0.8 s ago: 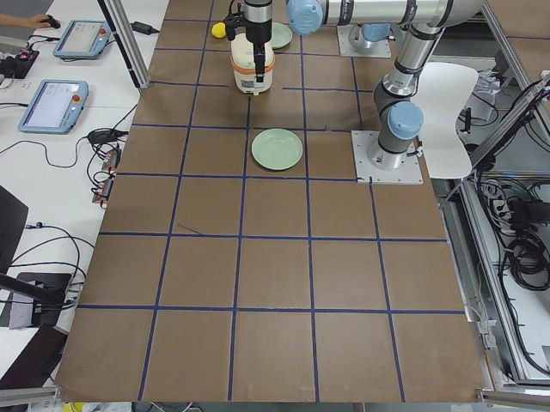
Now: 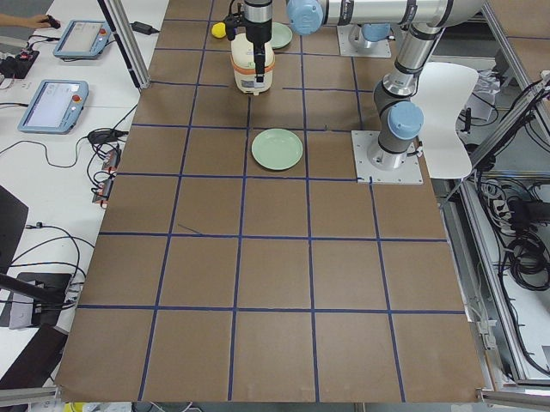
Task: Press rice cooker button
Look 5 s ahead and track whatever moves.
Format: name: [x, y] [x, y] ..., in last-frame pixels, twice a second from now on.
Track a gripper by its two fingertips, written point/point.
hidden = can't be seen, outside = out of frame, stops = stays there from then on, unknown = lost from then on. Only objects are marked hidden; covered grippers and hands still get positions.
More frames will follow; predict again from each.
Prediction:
left black gripper: [253, 19]/[253, 15] [253, 23]/[253, 21] [253, 28]/[253, 26] [253, 32]/[253, 31] [253, 36]/[253, 35] [253, 39]/[253, 38] [253, 41]/[253, 39] [253, 43]/[253, 41] [253, 42]/[253, 41] [253, 39]/[253, 38] [253, 35]/[253, 33]

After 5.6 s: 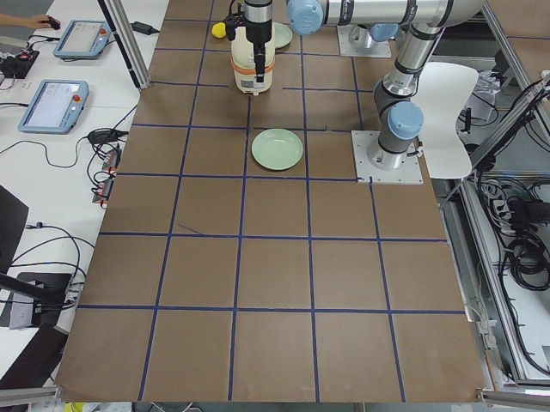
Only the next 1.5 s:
left black gripper: [253, 29]/[253, 27] [253, 22]/[253, 21] stops

